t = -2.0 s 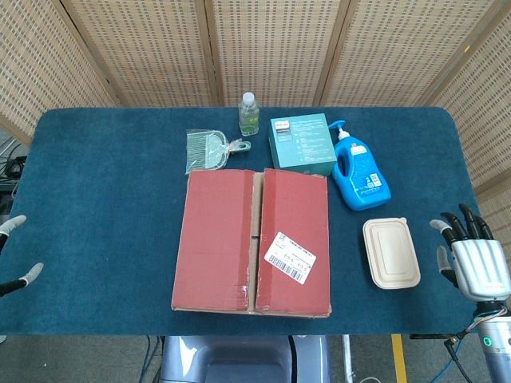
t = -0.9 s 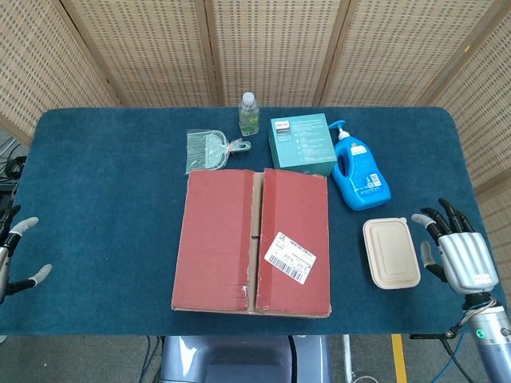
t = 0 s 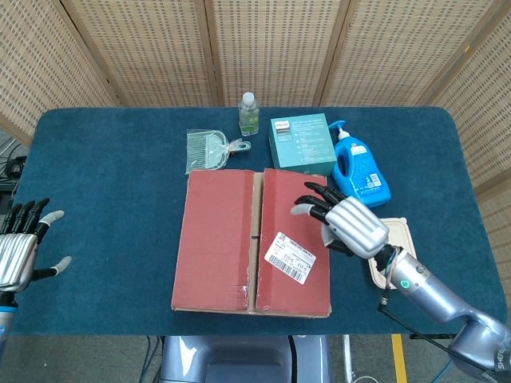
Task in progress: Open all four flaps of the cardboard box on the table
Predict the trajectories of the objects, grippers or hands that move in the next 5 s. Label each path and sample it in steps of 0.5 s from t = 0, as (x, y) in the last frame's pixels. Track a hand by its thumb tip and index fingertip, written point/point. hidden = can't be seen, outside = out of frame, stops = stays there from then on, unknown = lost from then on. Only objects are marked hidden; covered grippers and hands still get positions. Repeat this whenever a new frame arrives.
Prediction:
red-topped cardboard box: (253, 243) (253, 243) (253, 243) (253, 243) (253, 243) (253, 243) (254, 242) (257, 241) (282, 242) (271, 243) (267, 243)
left hand: (70, 258)/(63, 213) (75, 257)/(69, 212) (74, 258)/(69, 214) (72, 258)/(66, 214) (72, 259)/(66, 215) (71, 257)/(64, 214) (69, 257)/(63, 213) (71, 256)/(64, 212) (75, 256)/(69, 212) (83, 251)/(80, 206) (102, 228)/(113, 191)
right hand: (324, 226)/(292, 211) (287, 236)/(255, 224) (272, 243)/(242, 233) (269, 244)/(241, 233) (270, 244)/(248, 236) (276, 242)/(258, 233) (296, 232)/(276, 219) (330, 217)/(310, 201) (363, 203)/(343, 186) (381, 204)/(358, 181) (400, 211)/(380, 176)

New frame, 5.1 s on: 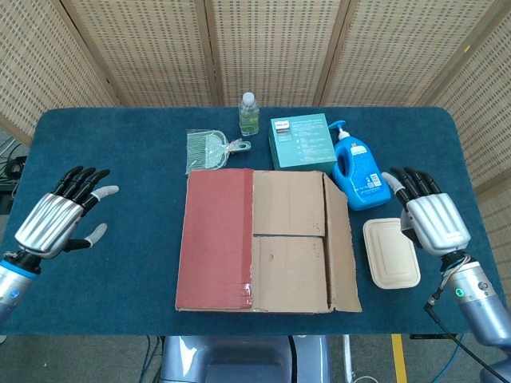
red-topped cardboard box: (267, 243) (267, 243) (267, 243) (267, 243) (267, 243) (267, 242) (267, 241) (267, 241) (263, 240) (248, 239) (252, 243)
left hand: (105, 225)/(117, 188) (145, 212)/(177, 193) (203, 222)/(238, 212) (238, 229)/(268, 227) (251, 231)/(273, 235) (247, 226)/(261, 236) (240, 220)/(250, 231) (226, 213)/(237, 222) (190, 204)/(205, 211) (138, 203)/(156, 205) (116, 214)/(124, 207)
right hand: (403, 212)/(383, 175) (400, 223)/(382, 186) (393, 229)/(375, 192) (391, 231)/(374, 196) (395, 230)/(378, 195) (396, 228)/(379, 193) (399, 227)/(382, 191) (406, 225)/(391, 188) (406, 227)/(390, 189) (401, 227)/(385, 191) (396, 227)/(381, 193)

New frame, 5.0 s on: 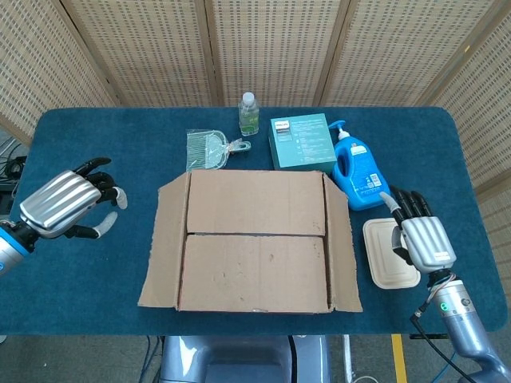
red-topped cardboard box: (252, 243) (248, 243) (248, 243) (248, 243) (248, 243) (248, 243) (248, 243) (248, 241) (249, 232) (250, 226) (249, 230)
left hand: (116, 214)/(124, 207) (149, 225)/(165, 167) (188, 232)/(203, 177) (205, 235)/(218, 182) (211, 237)/(224, 184) (214, 235)/(227, 182) (209, 222)/(221, 164) (202, 193)/(209, 131) (201, 158)/(201, 98) (197, 145)/(198, 88) (190, 152)/(194, 101)
right hand: (396, 227)/(381, 193) (387, 234)/(380, 195) (385, 232)/(378, 193) (388, 232)/(380, 193) (391, 232)/(384, 193) (394, 232)/(389, 193) (395, 232)/(390, 192) (396, 232)/(391, 191) (399, 232)/(394, 191) stops

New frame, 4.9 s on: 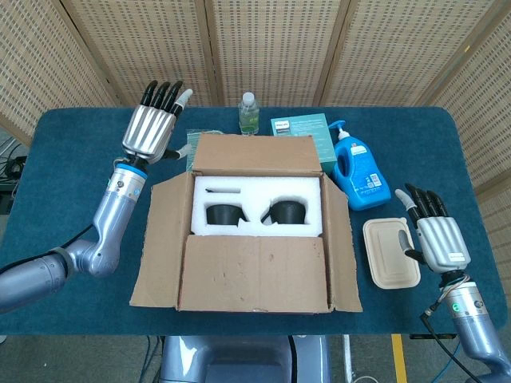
red-topped cardboard box: (249, 230) (249, 231) (249, 231) (249, 231) (249, 231) (249, 231) (249, 231) (249, 232) (249, 232) (249, 243) (250, 257)
left hand: (190, 146)/(191, 91) (193, 174)/(202, 142) (201, 203)/(204, 196) (213, 223)/(213, 217) (220, 238)/(220, 232) (219, 241)/(220, 235) (218, 241)/(221, 237) (220, 259)/(227, 253) (217, 293)/(226, 285) (210, 329)/(221, 321) (199, 329)/(210, 316)

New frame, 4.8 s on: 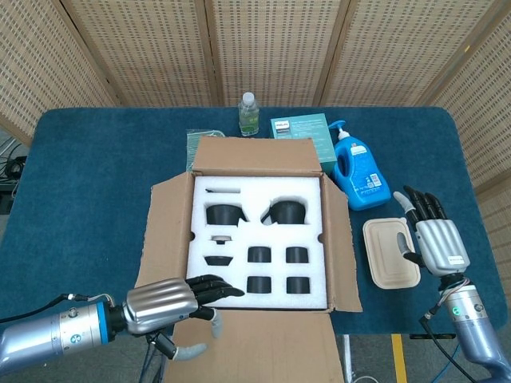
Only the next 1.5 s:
left hand: (205, 346)/(216, 337) (189, 304)/(201, 285) (144, 259)/(152, 232) (90, 249)/(91, 218)
right hand: (399, 234)/(394, 193) (403, 233)/(398, 192) (406, 233)/(402, 192) (410, 237)/(406, 197)

